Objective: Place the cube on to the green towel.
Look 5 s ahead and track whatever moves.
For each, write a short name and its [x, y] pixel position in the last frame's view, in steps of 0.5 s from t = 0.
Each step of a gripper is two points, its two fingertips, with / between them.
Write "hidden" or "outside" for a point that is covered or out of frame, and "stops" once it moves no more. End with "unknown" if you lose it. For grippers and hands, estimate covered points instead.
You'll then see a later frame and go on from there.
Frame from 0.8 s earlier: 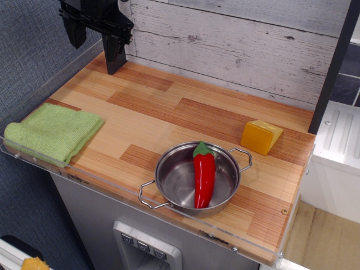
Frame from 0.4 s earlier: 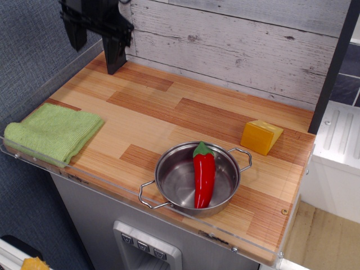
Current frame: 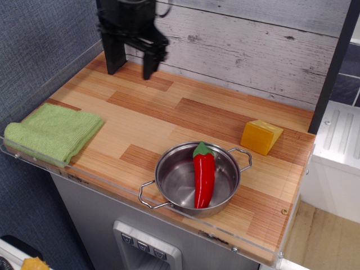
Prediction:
yellow cheese wedge: [261, 137] [261, 137] [261, 137] [261, 137] [261, 137] [261, 137] [258, 136] [238, 126] [195, 110] [125, 99] [60, 109]
black robot gripper: [111, 63]/[147, 79] [164, 79]/[198, 99] [210, 93]/[247, 111] [232, 110]/[271, 126] [237, 119]/[276, 135] [237, 128]/[275, 145] [237, 133]/[271, 148] [219, 124]/[251, 137] [177, 109]/[209, 119] [107, 101]/[141, 106] [39, 114]/[79, 114]

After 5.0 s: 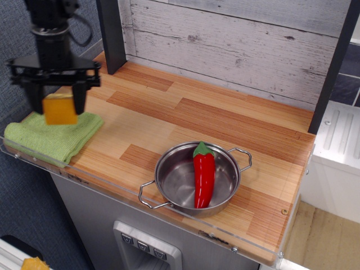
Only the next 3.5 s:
yellow cheese wedge: [60, 109] [49, 124] [44, 133] [48, 129] [49, 125] stops
green towel: [54, 133] [54, 132] [55, 131] [57, 127] [59, 124] stops
black robot gripper: [39, 114]/[79, 114] [29, 129]/[68, 128] [24, 138]/[63, 135] [29, 134]/[66, 132] [28, 118]/[69, 117] [34, 102]/[79, 104] [80, 93]/[123, 100] [125, 84]/[168, 96]

